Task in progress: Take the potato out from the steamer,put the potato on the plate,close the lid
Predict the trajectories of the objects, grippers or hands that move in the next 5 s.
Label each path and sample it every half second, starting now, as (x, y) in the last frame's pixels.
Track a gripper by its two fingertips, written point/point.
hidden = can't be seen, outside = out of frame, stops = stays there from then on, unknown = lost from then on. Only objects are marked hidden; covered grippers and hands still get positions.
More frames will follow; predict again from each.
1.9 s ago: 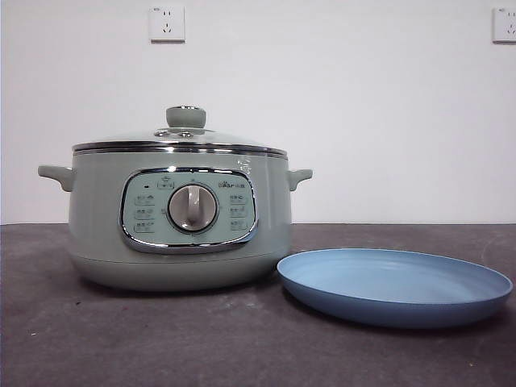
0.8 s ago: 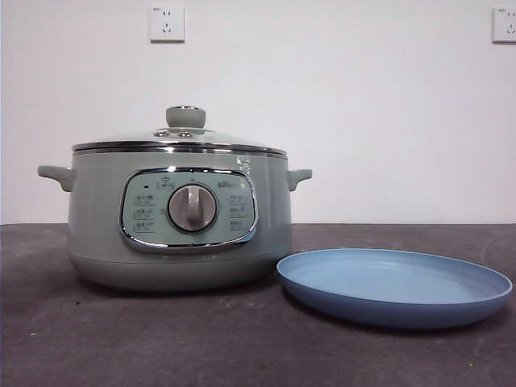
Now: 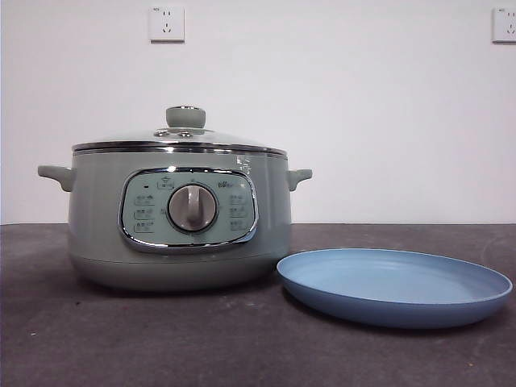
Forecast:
glass lid with knob: (181, 139) (181, 139) (181, 139) (181, 139) (181, 139) (181, 139) (178, 132) (106, 25) hidden hidden hidden
left gripper: outside outside (40, 4)/(85, 0) (100, 47)/(147, 27) (160, 116)/(210, 98) (172, 127)/(210, 122) (170, 117)/(205, 113) outside outside outside outside
right gripper: outside outside outside outside outside outside outside (351, 0)/(396, 35) (235, 11)/(294, 68) (156, 99)/(224, 130) (152, 177)/(214, 178)

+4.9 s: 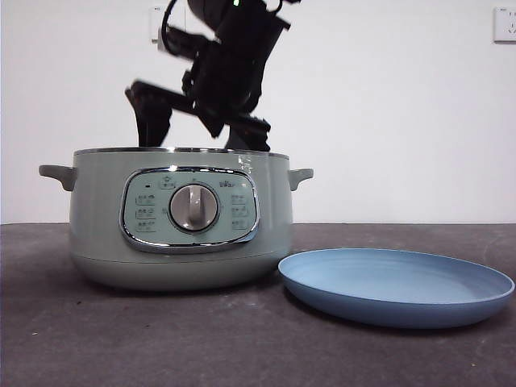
glass lid with knob: hidden hidden hidden hidden hidden hidden hidden hidden (107, 22) (161, 78) (179, 121)
orange-brown potato: hidden hidden (226, 44) (280, 27) (353, 90) (379, 194) (384, 261) (383, 265) stops
left gripper: outside outside outside outside outside outside outside outside outside (151, 57)/(190, 53) (170, 104)/(206, 101)
right gripper: (147, 173)/(214, 174) (172, 191)/(212, 191) (191, 74)/(241, 86) (250, 11)/(309, 23) (320, 79)/(384, 77) (347, 184)/(408, 180) (352, 250)/(411, 249) (348, 252)/(416, 255) (346, 199)/(423, 213) (368, 61)/(442, 91) (417, 5)/(485, 14)

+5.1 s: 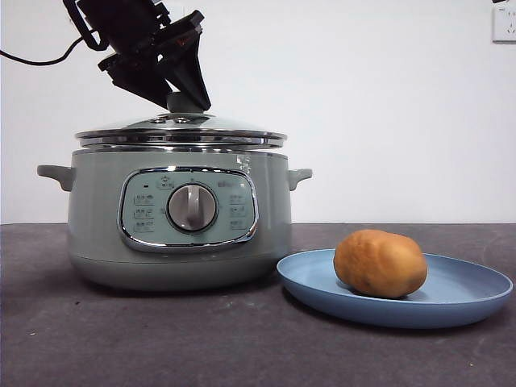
glass lid with knob: (181, 127) (181, 138) stops
left gripper: (173, 111)/(208, 109) (172, 126)/(207, 123) (174, 123)/(218, 113) outside outside outside outside outside outside outside outside
right gripper: (427, 0)/(493, 2) (436, 0)/(498, 3) (459, 9)/(503, 25) (496, 54)/(512, 92) (499, 53)/(514, 104) (490, 38)/(514, 93) stops

